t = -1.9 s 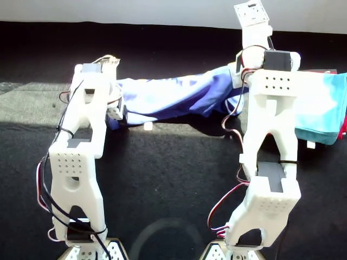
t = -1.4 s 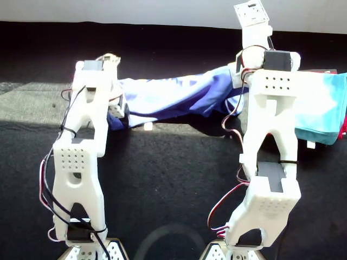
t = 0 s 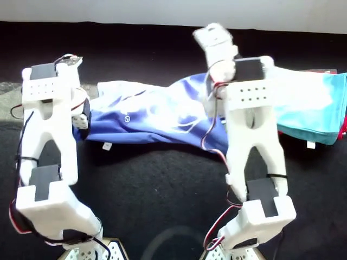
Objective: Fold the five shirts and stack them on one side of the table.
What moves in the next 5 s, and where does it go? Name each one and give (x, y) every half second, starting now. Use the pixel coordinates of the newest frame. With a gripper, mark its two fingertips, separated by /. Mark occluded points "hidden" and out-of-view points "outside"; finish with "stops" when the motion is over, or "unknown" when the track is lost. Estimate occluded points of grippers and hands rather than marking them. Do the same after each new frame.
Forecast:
blue t-shirt: (168, 112) (168, 110) (168, 109) (167, 108) (165, 110) (166, 118) (171, 131) (173, 129) stops
left gripper: (76, 133)/(81, 135) (75, 131)/(81, 132) (75, 131)/(81, 132) (75, 131)/(81, 132) (76, 133)/(81, 135) (71, 127)/(77, 129) (73, 143)/(79, 144) (83, 146)/(88, 148) (79, 143)/(85, 145) (76, 132)/(82, 134) (74, 119)/(79, 121)
right gripper: (218, 119)/(238, 114) (198, 167)/(215, 159) (207, 149)/(222, 143) (212, 131)/(218, 129) (216, 123)/(222, 121) (227, 131)/(233, 128) (230, 144)/(236, 142) (216, 135)/(222, 134) (226, 108)/(241, 108) (203, 138)/(220, 132) (192, 162)/(208, 155)

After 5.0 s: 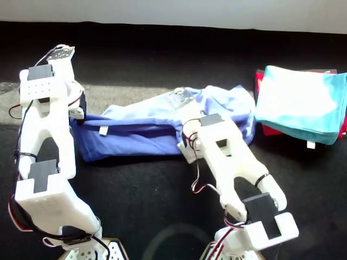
blue t-shirt: (172, 127) (173, 128) (173, 128) (173, 129) (173, 130) (173, 130) (173, 131) (173, 130) (173, 127) (174, 125) (178, 119)
left gripper: (74, 119)/(79, 121) (70, 120)/(76, 122) (67, 122)/(72, 123) (63, 123)/(69, 124) (63, 123)/(69, 124) (63, 123)/(69, 124) (63, 123)/(69, 124) (63, 123)/(69, 124) (70, 129)/(76, 131) (82, 138)/(88, 139) (76, 116)/(82, 118)
right gripper: (192, 162)/(208, 155) (192, 164)/(204, 159) (191, 166)/(200, 162) (190, 168)/(196, 165) (191, 175)/(200, 170) (192, 175)/(204, 169) (193, 178)/(205, 172) (200, 178)/(207, 175) (212, 156)/(218, 153) (227, 141)/(233, 139) (248, 111)/(254, 110)

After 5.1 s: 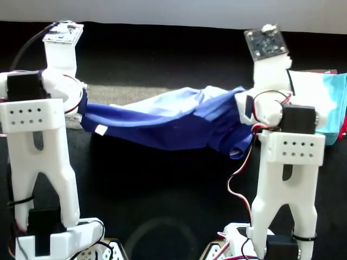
blue t-shirt: (179, 118) (182, 122) (182, 131) (183, 133) (182, 132) (181, 128) (178, 128) (178, 128) (178, 128) (179, 128) (182, 126)
left gripper: (74, 110)/(80, 113) (83, 131)/(90, 133) (96, 164)/(106, 168) (97, 171)/(113, 178) (102, 160)/(108, 163) (102, 134)/(108, 136) (90, 131)/(99, 135) (82, 148)/(101, 155) (95, 164)/(114, 170) (101, 163)/(111, 166) (104, 159)/(110, 161)
right gripper: (252, 104)/(259, 103) (258, 93)/(265, 92) (251, 109)/(258, 106) (251, 109)/(258, 107) (251, 108)/(258, 106) (251, 108)/(258, 106) (251, 108)/(258, 106) (251, 108)/(258, 106) (251, 108)/(258, 106) (251, 108)/(258, 106) (248, 112)/(255, 110)

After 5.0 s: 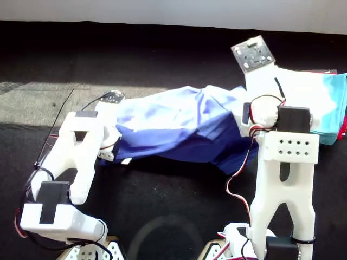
blue t-shirt: (182, 126) (186, 116) (192, 100) (194, 101) (193, 112) (191, 124) (192, 131) (188, 164) (178, 145) (162, 136) (163, 139)
left gripper: (104, 159)/(110, 161) (86, 114)/(92, 116) (60, 88)/(66, 91) (45, 88)/(52, 91) (40, 92)/(48, 95) (35, 96)/(43, 100) (10, 115)/(22, 120) (0, 140)/(13, 142) (31, 97)/(39, 99) (59, 80)/(65, 82) (71, 90)/(76, 92)
right gripper: (248, 112)/(255, 110) (263, 91)/(272, 88) (293, 60)/(308, 54) (313, 49)/(329, 42) (323, 49)/(336, 41) (334, 49)/(343, 41) (343, 80)/(346, 72) (345, 122)/(346, 114) (293, 50)/(310, 43) (237, 43)/(246, 40) (225, 59)/(232, 57)

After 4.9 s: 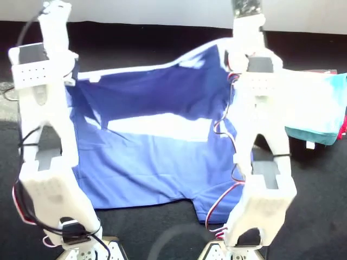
blue t-shirt: (162, 136) (164, 148) (165, 152) (167, 158) (168, 163) (169, 166) stops
left gripper: (68, 84)/(74, 87) (78, 107)/(84, 109) (76, 120)/(82, 121) (74, 141)/(79, 143) (77, 167)/(82, 169) (78, 183)/(84, 185) (79, 191)/(85, 193) (79, 193)/(85, 195) (78, 193)/(85, 196) (73, 181)/(89, 185) (66, 157)/(82, 159)
right gripper: (228, 49)/(235, 47) (216, 90)/(222, 89) (219, 99)/(225, 98) (229, 114)/(235, 113) (241, 154)/(247, 153) (248, 194)/(254, 192) (245, 209)/(250, 206) (248, 211)/(254, 208) (249, 211)/(256, 207) (249, 212)/(267, 202) (245, 196)/(264, 185)

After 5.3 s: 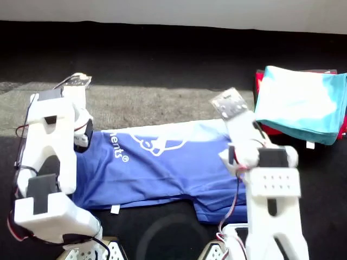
blue t-shirt: (168, 167) (168, 166) (166, 158) (165, 150) (164, 146) stops
left gripper: (68, 149)/(83, 152) (66, 135)/(81, 136) (60, 130)/(74, 131) (54, 125)/(68, 126) (56, 137)/(69, 138) (66, 162)/(75, 163) (70, 168)/(76, 169) stops
right gripper: (232, 171)/(252, 164) (212, 155)/(228, 149) (214, 136)/(230, 131) (215, 117)/(232, 113) (218, 104)/(235, 101) (218, 138)/(235, 133) (214, 171)/(231, 164) (208, 187)/(223, 178) (205, 195)/(219, 185) (206, 194)/(216, 186) (206, 193)/(214, 187)

